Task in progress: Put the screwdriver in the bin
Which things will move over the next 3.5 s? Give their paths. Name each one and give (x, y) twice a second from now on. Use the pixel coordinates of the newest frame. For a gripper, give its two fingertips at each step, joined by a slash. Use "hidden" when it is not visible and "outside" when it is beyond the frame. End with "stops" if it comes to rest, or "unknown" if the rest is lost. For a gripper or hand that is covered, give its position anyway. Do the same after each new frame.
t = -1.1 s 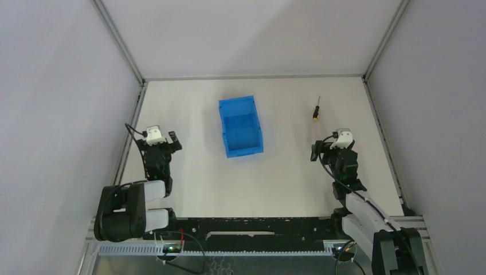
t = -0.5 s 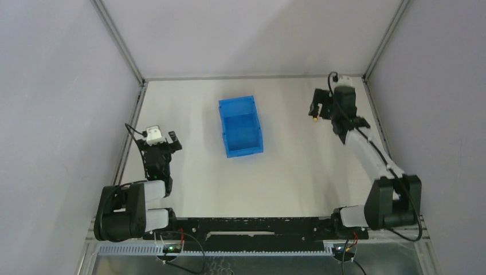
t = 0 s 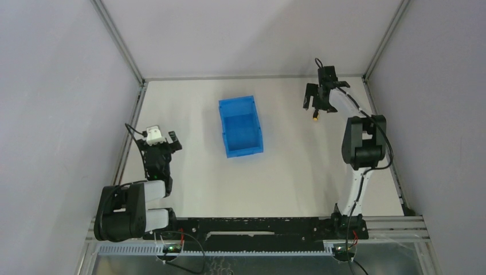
black and yellow screwdriver: (317, 109) (317, 108) (316, 100) (270, 87) (241, 105) (240, 129) (242, 134) (242, 134)
right gripper: (305, 109)/(329, 112) (313, 114)/(319, 116) (311, 108)/(317, 109) (269, 98)/(275, 97) (241, 115)/(247, 113) (239, 136)/(246, 135) (239, 134)/(252, 133) (244, 115)/(272, 118)

